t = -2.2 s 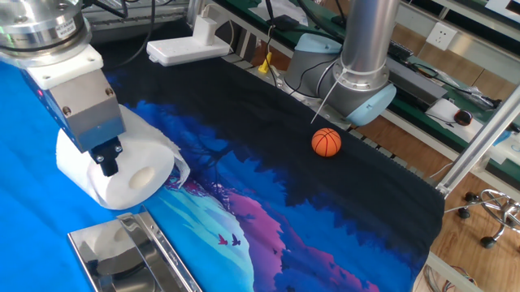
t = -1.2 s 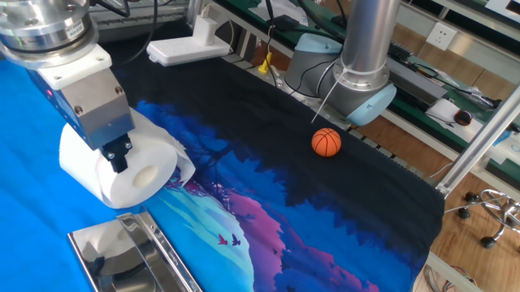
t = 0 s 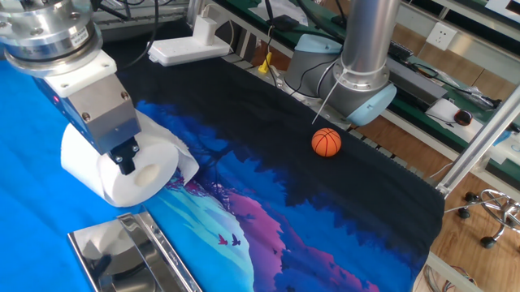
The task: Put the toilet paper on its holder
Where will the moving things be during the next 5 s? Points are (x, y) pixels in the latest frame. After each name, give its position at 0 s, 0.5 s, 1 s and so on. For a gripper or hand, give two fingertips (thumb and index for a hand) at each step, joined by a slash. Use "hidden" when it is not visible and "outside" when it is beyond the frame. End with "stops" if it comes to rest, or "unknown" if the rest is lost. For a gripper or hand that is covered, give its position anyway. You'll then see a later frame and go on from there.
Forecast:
white toilet paper roll: (120, 156) (122, 154) (123, 153) (124, 153) (126, 152) (128, 151) (130, 149) (132, 148) stops
robot gripper: (128, 172)/(97, 132) (130, 167)/(99, 128) (132, 165)/(101, 126) (134, 163)/(103, 125) (137, 161)/(106, 123) (142, 157)/(110, 120) (146, 154)/(114, 118) (150, 153)/(117, 117) (151, 156)/(118, 120) (150, 155)/(117, 119) (151, 151)/(118, 116)

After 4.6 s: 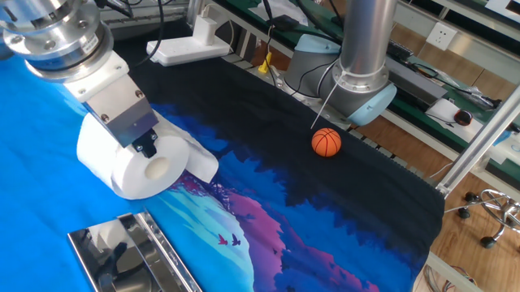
robot gripper: (150, 155)/(117, 119) (151, 150)/(117, 115) (148, 148)/(115, 113) (140, 154)/(108, 118) (127, 161)/(96, 123) (119, 160)/(90, 122) (116, 161)/(87, 123) (113, 164)/(84, 125) (115, 148)/(78, 109) (116, 132)/(71, 93) (142, 127)/(88, 90)

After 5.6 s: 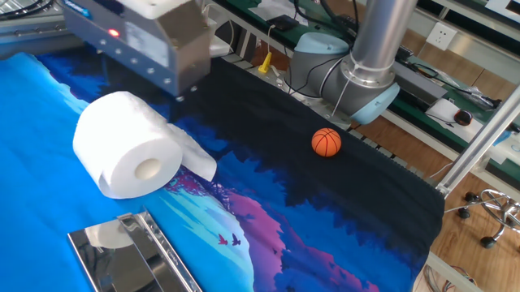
white toilet paper roll: (128, 145) (128, 145) (128, 145) (124, 145) (119, 146) (113, 146) (106, 145) (94, 142) (58, 133) (22, 123) (2, 124)
robot gripper: (173, 121)/(108, 85) (187, 114)/(129, 80) (198, 112)/(151, 83) (203, 113)/(160, 88) (205, 113)/(162, 88) (207, 113)/(165, 88) (205, 114)/(164, 88) (205, 112)/(164, 87) (217, 99)/(176, 75) (229, 86)/(187, 62) (237, 77)/(195, 54)
human hand: outside (70, 135)/(75, 127) (75, 131)/(81, 118) (81, 123)/(85, 108) (84, 113)/(87, 101) (87, 104)/(88, 94) (86, 103)/(87, 90) (83, 106)/(85, 89) outside outside outside

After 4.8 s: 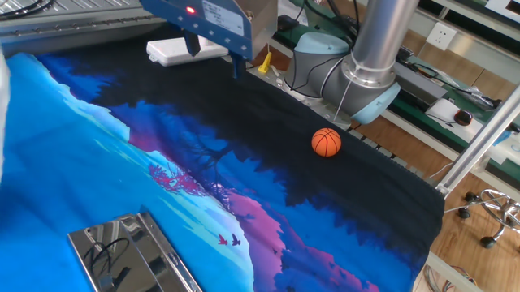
white toilet paper roll: (1, 118) (2, 130) hidden hidden (28, 133) (44, 146) (58, 157) (50, 160) (45, 163) (56, 169) (66, 166)
robot gripper: (236, 78)/(194, 55) (238, 76)/(196, 53) (241, 73)/(199, 50) (248, 70)/(206, 48) (246, 73)/(206, 53) (241, 78)/(208, 60) (236, 82)/(210, 67) (239, 81)/(212, 66) (240, 78)/(213, 64) (236, 73)/(208, 59) (221, 71)/(194, 56)
human hand: outside outside outside outside (5, 71)/(4, 63) (19, 97)/(18, 85) (30, 118)/(30, 102) (13, 120)/(15, 106) (0, 130)/(4, 111) (1, 165)/(9, 120) outside

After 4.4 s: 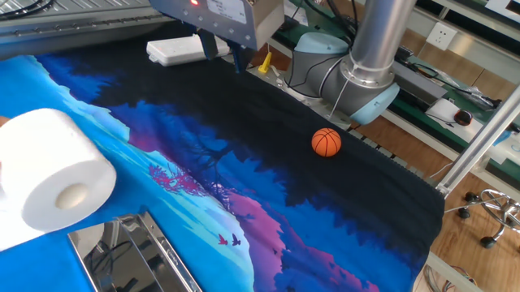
white toilet paper roll: (54, 170) (64, 167) (69, 165) stops
robot gripper: (239, 73)/(211, 59) (224, 71)/(197, 56) (194, 77)/(171, 60) (138, 105)/(111, 86) (71, 133)/(47, 104) (54, 140)/(11, 88) (56, 150)/(17, 98) (49, 159)/(14, 108) (43, 169)/(11, 118) (38, 176)/(9, 125) (35, 182)/(8, 131)

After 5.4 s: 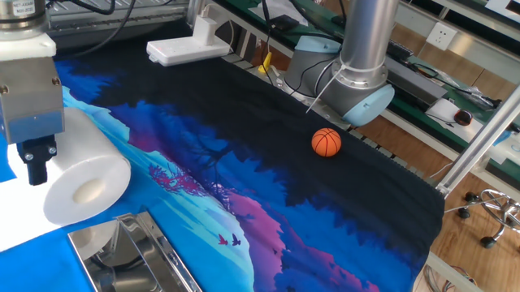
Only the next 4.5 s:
robot gripper: (38, 184)/(11, 133) (41, 185)/(12, 135) (43, 188)/(14, 137) (44, 189)/(14, 138) (44, 191)/(15, 140) (45, 192)/(16, 141) (45, 195)/(17, 144) (48, 197)/(19, 146) (54, 196)/(25, 146) (58, 195)/(28, 145)

